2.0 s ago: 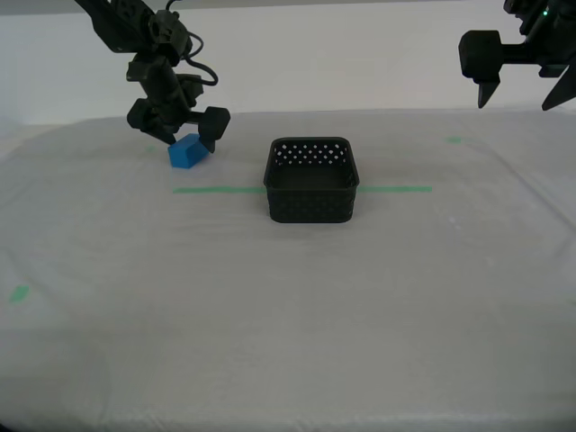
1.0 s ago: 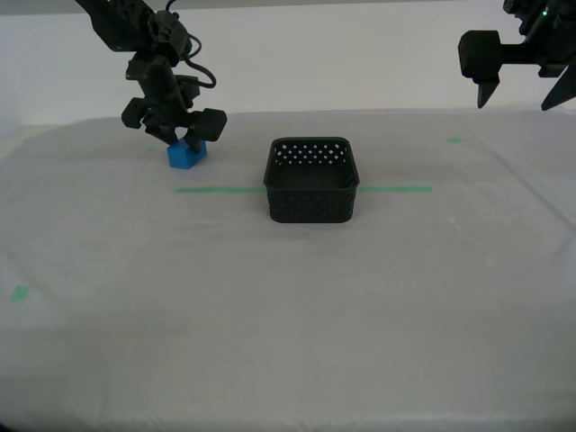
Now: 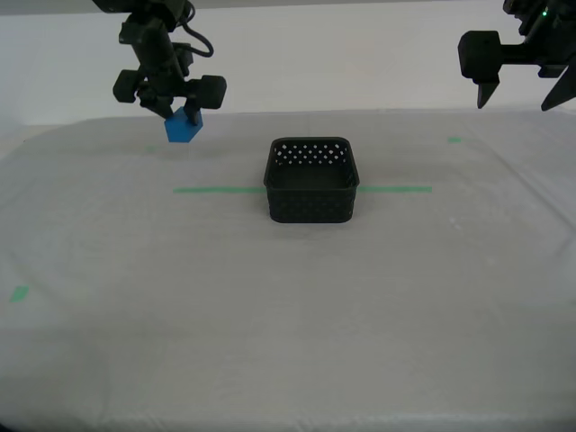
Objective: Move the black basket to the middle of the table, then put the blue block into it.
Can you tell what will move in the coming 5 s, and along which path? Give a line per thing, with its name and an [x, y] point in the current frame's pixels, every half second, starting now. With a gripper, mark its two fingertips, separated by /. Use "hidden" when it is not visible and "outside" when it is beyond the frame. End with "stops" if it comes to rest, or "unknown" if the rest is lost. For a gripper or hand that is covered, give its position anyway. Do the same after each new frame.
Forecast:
blue block: [184, 124] [213, 106] [267, 103] [294, 127] [298, 141] [299, 147] [310, 174] [312, 180] stops
left gripper: [173, 121]/[195, 125] [201, 102]/[226, 106] [254, 101]/[280, 103] [280, 126]/[308, 127] [284, 139]/[312, 140] [284, 142]/[315, 143] [278, 144]/[329, 143] [278, 143]/[331, 143] [259, 115]/[313, 114] [236, 82]/[291, 79] [202, 71]/[256, 69]

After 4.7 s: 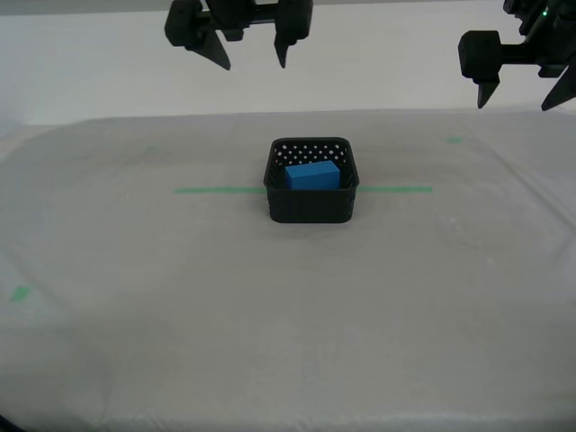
left gripper: [229, 70]/[284, 67] [188, 71]/[242, 70] [148, 80]/[202, 79] [107, 96]/[163, 93] stops

